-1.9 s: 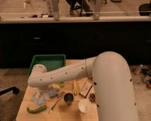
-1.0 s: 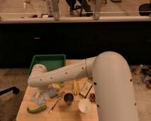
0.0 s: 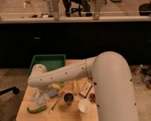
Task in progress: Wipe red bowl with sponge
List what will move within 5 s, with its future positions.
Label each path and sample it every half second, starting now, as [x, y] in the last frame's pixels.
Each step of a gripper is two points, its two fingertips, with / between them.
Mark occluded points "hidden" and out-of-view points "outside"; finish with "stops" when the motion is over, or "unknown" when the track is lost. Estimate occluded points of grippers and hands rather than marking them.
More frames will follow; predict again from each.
light blue cloth: [40, 96] [40, 96] [40, 96] [40, 96] [40, 96] [40, 96] [40, 96] [40, 96] [40, 95] [42, 95] [44, 95]
robot's right gripper: [57, 89]/[37, 100] [57, 89]/[37, 100] [59, 90]/[39, 100] [60, 92]/[41, 101] [59, 92]/[40, 102] [58, 92]/[39, 102] [58, 91]/[40, 100] [59, 90]/[41, 98] [58, 91]/[43, 97] [54, 93]/[49, 95] [52, 93]/[51, 94]

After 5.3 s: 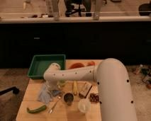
blue sponge: [56, 93] [55, 93] [52, 92] [49, 91] [51, 89] [52, 83] [54, 76] [57, 72] [58, 72] [60, 72] [67, 72]
robot's right gripper: [52, 93]/[51, 94] [51, 93]/[51, 94] [48, 93]/[47, 93] [46, 92]/[45, 92] [47, 90]/[46, 90] [49, 84]/[48, 85] [51, 77]/[50, 78] [56, 73]/[55, 74] [55, 73]/[55, 74] [58, 73]/[57, 73] [65, 72]/[64, 73]

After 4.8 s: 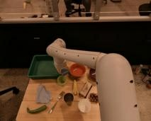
blue sponge: [65, 72] [71, 72] [73, 73] [72, 74] [72, 75] [72, 75] [73, 75] [75, 71] [78, 69] [83, 70] [80, 74]
robot's right gripper: [63, 72]/[62, 73] [68, 73]/[67, 73] [71, 73]/[70, 74] [70, 75]/[69, 75] [70, 75]/[69, 75] [70, 75]/[69, 75] [71, 74]/[71, 74] [73, 71]/[72, 71] [76, 69]/[75, 69] [82, 71]/[81, 71] [77, 75]/[77, 75]

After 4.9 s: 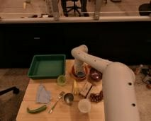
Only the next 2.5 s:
blue sponge: [80, 74] [77, 74] [72, 71] [73, 69] [75, 69] [74, 72]
red bowl: [80, 72] [77, 71] [73, 70] stops
robot's right gripper: [79, 75]/[78, 75] [76, 75]/[75, 75] [69, 72]/[68, 72] [71, 69]/[70, 69] [72, 70]/[71, 70] [72, 73]/[71, 74]

